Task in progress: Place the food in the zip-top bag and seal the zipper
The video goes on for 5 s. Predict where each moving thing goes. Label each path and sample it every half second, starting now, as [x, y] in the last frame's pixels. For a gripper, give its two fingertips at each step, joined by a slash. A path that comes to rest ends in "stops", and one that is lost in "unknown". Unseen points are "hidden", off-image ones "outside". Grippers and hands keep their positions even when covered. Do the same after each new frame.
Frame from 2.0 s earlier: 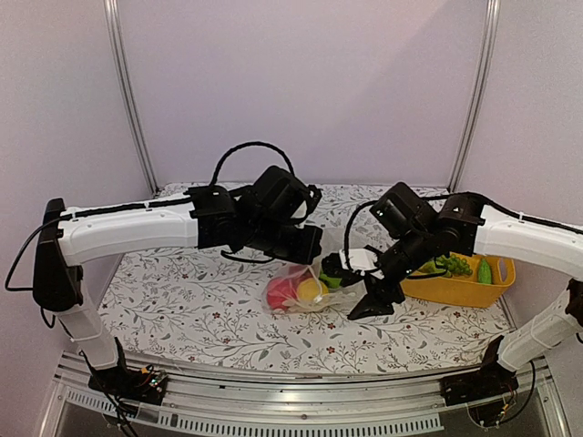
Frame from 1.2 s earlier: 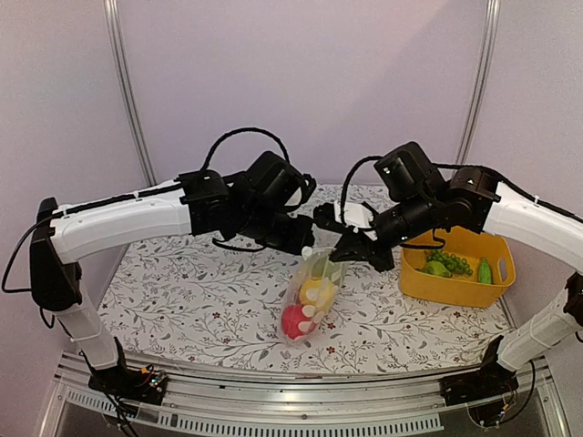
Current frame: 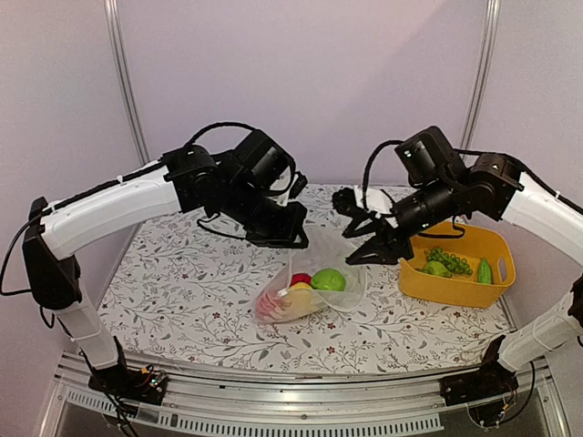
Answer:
yellow plastic basket: [456, 266] [456, 266] [452, 266] [438, 275] stops
green pear: [435, 271] [435, 271] [437, 271] [416, 290] [417, 292] [417, 293] [417, 291] [414, 278] [398, 247] [365, 248] [342, 266]
bunch of green grapes: [450, 262] [450, 262] [450, 264] [427, 275] [424, 274] stops
green cucumber: [484, 272] [484, 272] [481, 272] [466, 276] stops
robot's left gripper: [307, 246]/[307, 246] [304, 249]/[304, 249] [304, 253]/[304, 253] [302, 253]/[303, 253] [303, 256]/[303, 256] stops
robot's right gripper: [349, 260]/[346, 235] [405, 251]/[415, 239] [392, 282]/[401, 270] [417, 327]/[415, 307] [424, 265]/[427, 248] [424, 287]/[431, 269] [416, 301]/[423, 284] [416, 277]/[423, 264] [401, 251]/[406, 237] [377, 250]/[371, 230] [351, 271]/[344, 259]

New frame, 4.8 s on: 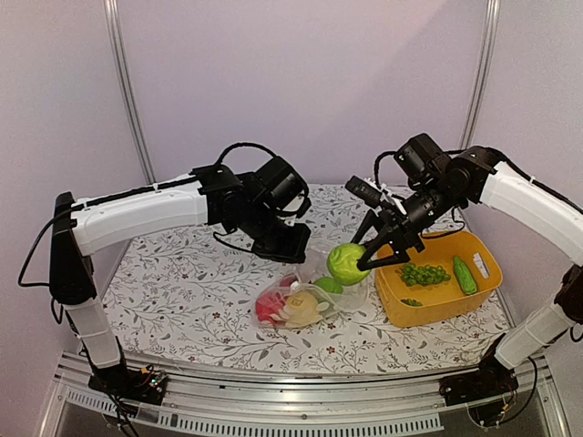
clear zip-top bag: [315, 287] [315, 287] [315, 287] [316, 290] [315, 291] [314, 290] [313, 290] [312, 283] [305, 295] [320, 286] [322, 285]
green pear: [348, 264] [331, 271] [324, 273] [327, 287] [327, 293] [326, 294] [326, 291] [319, 276] [302, 286] [315, 277] [316, 276]
yellow lemon: [301, 308] [301, 308] [301, 309] [300, 311] [299, 311] [299, 311] [302, 311] [309, 299] [296, 311] [300, 313] [301, 313]
green apple: [327, 290] [327, 290] [327, 291] [328, 298] [328, 302] [328, 303] [331, 299] [334, 285] [328, 301] [335, 300] [335, 300]
robot's left gripper: [302, 260]/[303, 260] [304, 260]/[304, 260] [304, 260]/[304, 260] [305, 261]/[305, 261] [303, 262]/[303, 262] [301, 263]/[301, 263] [300, 261]/[300, 261] [319, 236]/[319, 236] [319, 249]/[319, 249] [321, 244]/[322, 244] [322, 245]/[322, 245]
robot's right gripper: [359, 266]/[350, 252] [338, 272]/[334, 262] [328, 274]/[330, 265] [318, 286]/[322, 269] [343, 286]/[339, 264] [365, 323]/[359, 299] [349, 316]/[348, 315] [331, 257]/[331, 257] [331, 285]/[330, 282] [347, 265]/[342, 242] [407, 208]/[410, 194]

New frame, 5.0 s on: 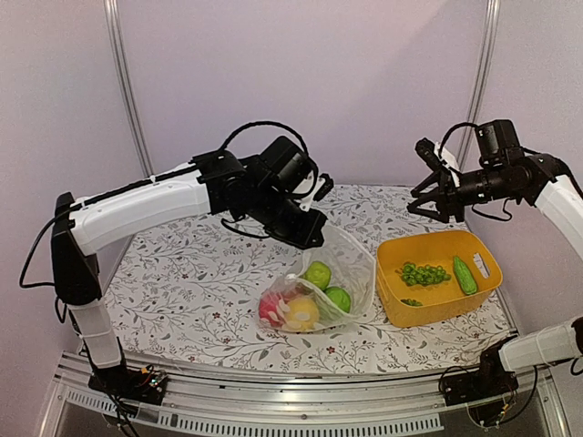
bunch of green grapes: [423, 274] [423, 274] [423, 274] [423, 274] [422, 274] [420, 269] [411, 236] [404, 210] [403, 204] [361, 226] [332, 258]
robot's left gripper: [322, 245]/[322, 245] [322, 246]/[323, 246] [323, 247]/[323, 247] [322, 249]/[322, 249] [322, 249]/[322, 249] [322, 252]/[322, 252] [322, 252]/[322, 252] [321, 251]/[321, 251] [319, 253]/[319, 253] [318, 253]/[319, 253] [314, 259]/[314, 259]
robot's right gripper: [409, 209]/[412, 195] [416, 244]/[422, 233] [421, 267]/[428, 257] [419, 273]/[425, 264] [421, 276]/[423, 272] [427, 259]/[427, 259] [432, 202]/[432, 202] [431, 150]/[431, 150] [421, 132]/[421, 132] [383, 158]/[383, 158] [356, 206]/[356, 206]

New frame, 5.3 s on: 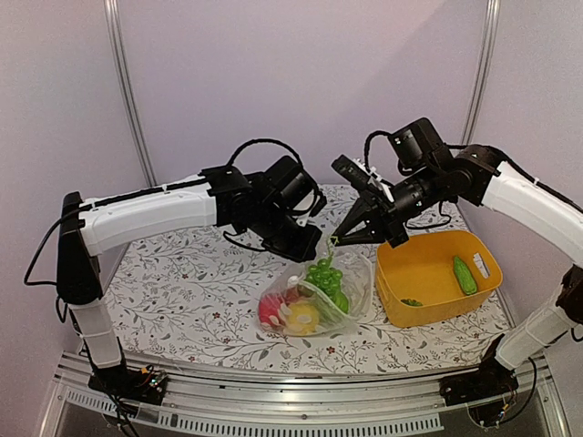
clear zip-top bag: [319, 293] [319, 293] [317, 294] [315, 294] [313, 293] [305, 291] [310, 317] [318, 342] [317, 344] [311, 334] [301, 318]
green pear: [318, 281] [318, 281] [316, 280] [313, 280] [311, 278] [304, 275] [308, 298] [315, 322] [316, 326] [311, 328] [301, 326]
bunch of green grapes: [324, 280] [323, 285] [329, 290] [334, 294] [334, 293] [328, 286] [339, 326] [349, 359] [347, 357] [340, 354] [330, 344]
red apple: [271, 310] [271, 310] [270, 310] [269, 310] [269, 310] [266, 307] [267, 316] [270, 325] [270, 327] [267, 325] [261, 321]
dark red apple: [294, 298] [294, 298] [293, 296] [291, 294] [290, 293] [286, 293] [291, 299] [297, 307] [297, 310] [294, 306] [287, 300]
yellow lemon: [302, 318] [301, 318] [301, 318] [300, 318] [300, 317] [296, 313] [294, 329] [294, 349] [291, 352] [289, 345] [282, 333]
green apple: [333, 304] [333, 304] [331, 306] [329, 307] [328, 307] [323, 304] [328, 306] [334, 311] [333, 311] [326, 311] [314, 306]
robot's left gripper: [313, 257]/[313, 257] [311, 258]/[311, 258] [310, 256]/[310, 256] [305, 258]/[305, 258] [304, 256]/[304, 256] [303, 247]/[310, 249] [284, 250]/[297, 250] [284, 253]/[296, 253] [280, 239]/[292, 240] [290, 215]/[296, 217] [209, 227]/[239, 226]
robot's right gripper: [334, 241]/[334, 241] [325, 243]/[325, 243] [327, 269]/[327, 268] [340, 293]/[336, 273] [360, 332]/[351, 305] [341, 310]/[341, 308] [330, 280]/[330, 277] [353, 318]/[344, 287] [381, 370]/[369, 341] [347, 313]/[347, 312] [306, 268]/[306, 267]

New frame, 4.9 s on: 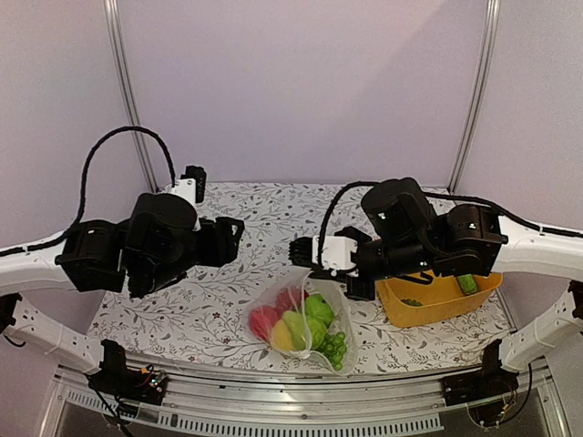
clear zip-top bag: [303, 322] [290, 300] [292, 294] [294, 292] [293, 294] [287, 286] [283, 283] [279, 280] [277, 283] [282, 299] [280, 298]
green pear: [304, 330] [287, 312] [288, 309] hidden [289, 308] [281, 291] [280, 286] [278, 282] [277, 281] [275, 288] [279, 284]
bunch of green grapes: [332, 350] [322, 320] [323, 314] [324, 312] [322, 312] [316, 306] [313, 305] [308, 299] [305, 297] [308, 307] [305, 297]
red apple: [264, 322] [247, 314] hidden hidden hidden [243, 295] [242, 292] [241, 291] [243, 297] [249, 322] [248, 319]
dark red apple: [291, 301] [270, 292] hidden hidden hidden hidden [261, 280] hidden hidden hidden [264, 301]
yellow lemon: [285, 336] [272, 322] [273, 320] hidden [272, 313] [267, 305] [264, 302] [263, 300] [266, 303] [277, 320] [273, 314]
green apple: [318, 310] [299, 294] hidden hidden hidden [296, 285] [294, 284] [292, 280] [293, 284] [300, 304] [299, 301]
robot's left gripper: [215, 227]/[244, 226] [259, 232]/[294, 233] [276, 259]/[314, 258] [287, 270]/[313, 269] [289, 267]/[294, 267] [281, 247]/[282, 246] [279, 243]/[280, 243] [276, 245]/[277, 245] [259, 235]/[286, 231] [253, 237]/[282, 233] [266, 262]/[288, 262]
robot's right gripper: [311, 273]/[311, 273] [299, 244]/[299, 244] [303, 241]/[303, 241] [306, 239]/[306, 238] [309, 245]/[312, 239] [353, 304]/[350, 282] [331, 335]/[326, 309] [320, 318]/[320, 313] [307, 275]/[307, 275] [304, 287]/[304, 286] [300, 278]/[300, 278]

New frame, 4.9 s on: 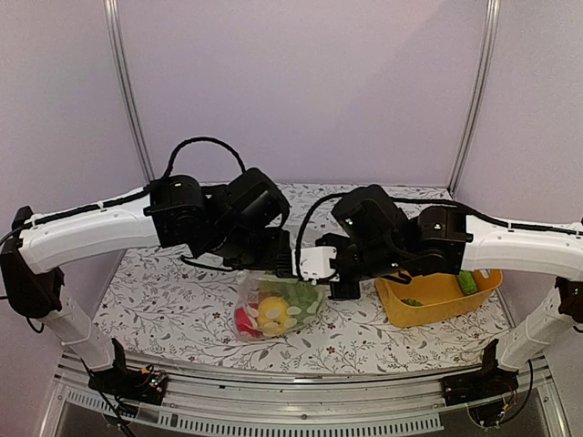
clear zip-top bag: [279, 300] [286, 291] [290, 286] [291, 287] [291, 289] stops
green pear: [277, 285] [285, 279] [289, 277] stops
green cucumber: [465, 275] [465, 275] [465, 275] [465, 275] [465, 275] [464, 275] [463, 276] [454, 261] [443, 242] [403, 246] [353, 260]
red apple: [248, 320] [247, 316] [246, 311] [246, 310] [247, 310] stops
robot's left gripper: [264, 259]/[291, 259] [269, 258]/[270, 258] [274, 254]/[274, 254] [277, 258]/[277, 258] [278, 258]/[279, 258] [278, 258]/[279, 258] [281, 258]/[282, 258] [282, 258]/[284, 259] [282, 255]/[283, 256] [285, 253]/[286, 254] [290, 254]/[292, 254]
robot's right gripper: [300, 279]/[300, 279] [311, 291]/[310, 273] [417, 253]/[423, 239] [447, 268]/[459, 255] [451, 270]/[465, 258] [439, 280]/[452, 271] [455, 280]/[471, 270] [453, 280]/[461, 275] [444, 250]/[450, 243] [402, 221]/[401, 209] [345, 272]/[340, 256]

